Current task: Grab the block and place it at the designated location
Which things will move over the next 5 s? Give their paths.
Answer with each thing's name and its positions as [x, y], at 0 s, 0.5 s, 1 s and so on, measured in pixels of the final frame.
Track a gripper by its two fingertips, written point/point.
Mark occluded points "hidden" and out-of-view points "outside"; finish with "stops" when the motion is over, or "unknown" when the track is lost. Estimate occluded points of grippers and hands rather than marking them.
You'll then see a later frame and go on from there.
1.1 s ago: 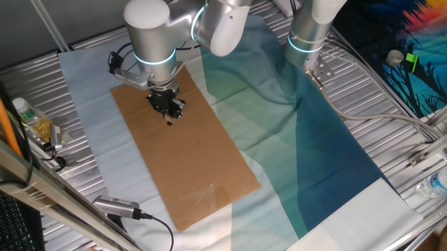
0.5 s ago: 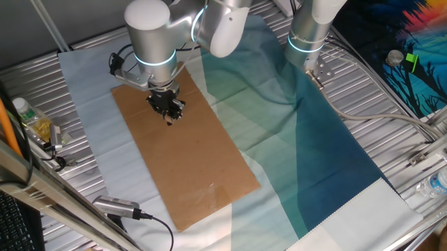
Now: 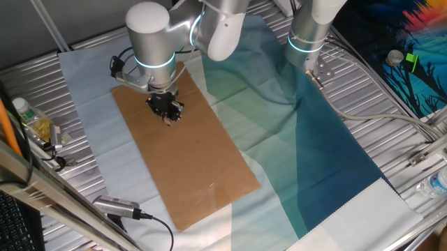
gripper: [172, 124]/[165, 122] [171, 127]/[164, 124] [171, 127]/[164, 125] [172, 126]/[165, 124] [172, 126]/[165, 124] [174, 127]/[161, 124] [178, 125]/[157, 120] [177, 119]/[156, 114] [176, 113]/[162, 109] [171, 129]/[166, 126] [177, 148]/[177, 148]

